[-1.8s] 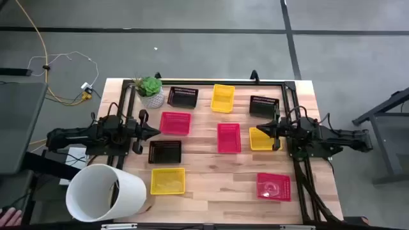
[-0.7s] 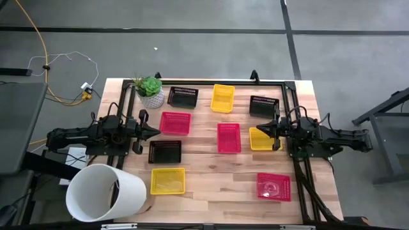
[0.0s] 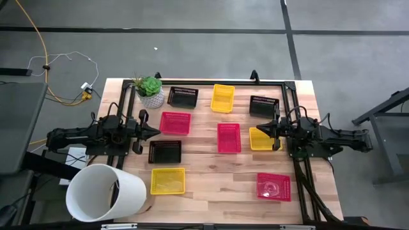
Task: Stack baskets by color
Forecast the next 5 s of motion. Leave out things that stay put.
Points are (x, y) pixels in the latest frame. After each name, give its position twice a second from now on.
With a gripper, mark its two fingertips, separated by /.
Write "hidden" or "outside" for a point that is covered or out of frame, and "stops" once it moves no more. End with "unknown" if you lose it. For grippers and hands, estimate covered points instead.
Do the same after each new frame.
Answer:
robot's left gripper: (161, 133)/(161, 133) (161, 133)/(160, 133) (160, 133)/(160, 133) (152, 112)/(152, 112) (172, 104)/(172, 104) (180, 110)/(180, 110) (180, 110)/(180, 110) (180, 110)/(180, 110) (180, 110)/(180, 110) (180, 109)/(180, 109) (179, 109)/(181, 115)
robot's right gripper: (256, 127)/(256, 127) (256, 127)/(256, 127) (256, 127)/(256, 127) (256, 127)/(256, 127) (256, 127)/(256, 127) (274, 106)/(274, 106) (261, 111)/(261, 111) (254, 115)/(254, 115) stops

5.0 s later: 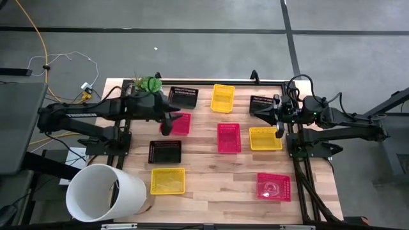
pink plastic basket: (175, 123) (175, 123) (175, 123) (177, 124) (191, 120) (213, 113) (225, 131) (226, 138) stops
robot's left gripper: (179, 109)/(181, 115) (156, 118)/(165, 122) (156, 120)/(165, 121) (164, 120)/(165, 120) (179, 104)/(179, 104) (206, 90)/(206, 90) (226, 120)/(226, 120) (228, 124)/(228, 124) (227, 126)/(227, 127) (230, 120)/(230, 128) (239, 121)/(239, 121)
robot's right gripper: (254, 114)/(254, 114) (254, 113)/(254, 113) (254, 113)/(254, 113) (254, 112)/(254, 112) (255, 110)/(255, 110) (265, 96)/(265, 96) stops

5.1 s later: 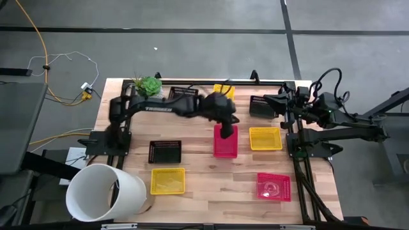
robot's left gripper: (238, 122)/(238, 122) (232, 125)/(232, 125) (231, 123)/(231, 123) (213, 104)/(213, 104) (185, 125)/(185, 125) (177, 120)/(177, 120) stops
robot's right gripper: (263, 97)/(263, 97) (263, 96)/(263, 96) (264, 96)/(264, 96) (261, 98)/(261, 98) (259, 100)/(259, 100) (258, 101)/(258, 101) (255, 122)/(256, 119) (279, 159)/(280, 150) (287, 172)/(288, 163) (277, 177)/(278, 166) (272, 181)/(273, 170)

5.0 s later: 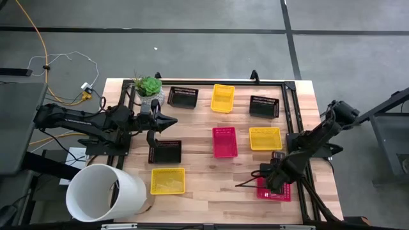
pink plastic basket: (273, 187) (272, 187) (246, 159) (241, 152) (235, 145) (230, 139) (228, 140) stops
robot's right gripper: (272, 181)/(273, 170) (273, 175)/(273, 175) (251, 150)/(251, 150) (231, 139)/(231, 139) (237, 137)/(237, 137) (239, 140)/(239, 140) (238, 142)/(238, 142) (234, 142)/(234, 142) (235, 143)/(235, 143) (234, 143)/(236, 143) (231, 138)/(240, 135)

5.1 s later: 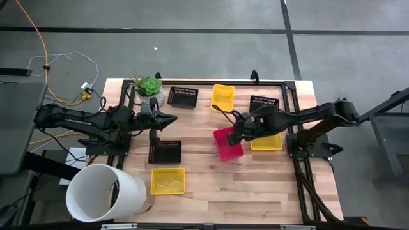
robot's right gripper: (231, 138)/(240, 134) (229, 136)/(237, 131) (227, 136)/(235, 131) (226, 137)/(234, 132) (227, 135)/(234, 130) (238, 130)/(245, 124) (253, 129)/(259, 125) (249, 131)/(253, 125) (254, 134)/(259, 125) (261, 132)/(264, 123) (263, 132)/(265, 125)

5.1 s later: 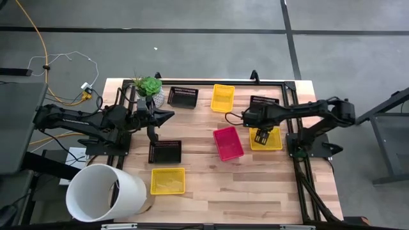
yellow plastic basket: (265, 139) (262, 138) (253, 113) (242, 105) (231, 98) (223, 94) (224, 98) stops
robot's right gripper: (263, 132)/(265, 125) (264, 130)/(264, 130) (261, 107)/(261, 107) (232, 88)/(232, 88) (233, 96)/(233, 96) (231, 99)/(231, 99) (231, 101)/(232, 101) (234, 93)/(242, 93) (244, 103)/(250, 99) (248, 113)/(248, 106) (248, 116)/(248, 108)

